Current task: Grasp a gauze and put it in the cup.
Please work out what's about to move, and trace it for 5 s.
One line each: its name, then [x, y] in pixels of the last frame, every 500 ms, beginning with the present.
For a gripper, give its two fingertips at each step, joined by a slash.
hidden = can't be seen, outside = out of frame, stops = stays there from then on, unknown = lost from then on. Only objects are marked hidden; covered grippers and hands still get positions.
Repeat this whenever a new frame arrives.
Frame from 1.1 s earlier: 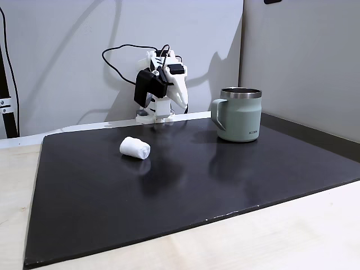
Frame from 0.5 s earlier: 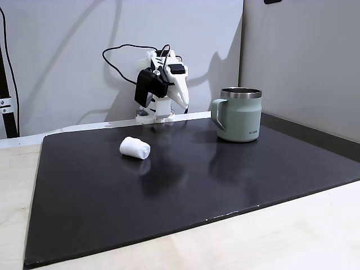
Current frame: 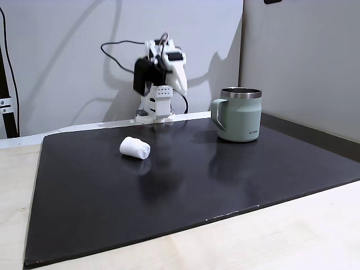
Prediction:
white gauze roll: [135, 148] [135, 148] [135, 148] [135, 148] [135, 148] [135, 148] [132, 150] [135, 148] [143, 122] [171, 79] [205, 43]
white robot gripper: [186, 93]/[184, 95] [169, 72]/[167, 74] [151, 74]/[160, 80] [137, 91]/[154, 95] [127, 117]/[149, 116] [117, 146]/[142, 138] [114, 160]/[138, 149] [123, 157]/[137, 149] [133, 130]/[141, 126] [165, 86]/[167, 85] [208, 50]/[200, 53]

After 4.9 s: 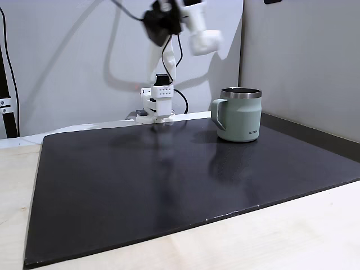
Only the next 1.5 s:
white robot gripper: [205, 48]/[198, 51] [221, 57]/[209, 61] [238, 66]/[220, 71] [255, 75]/[231, 82]

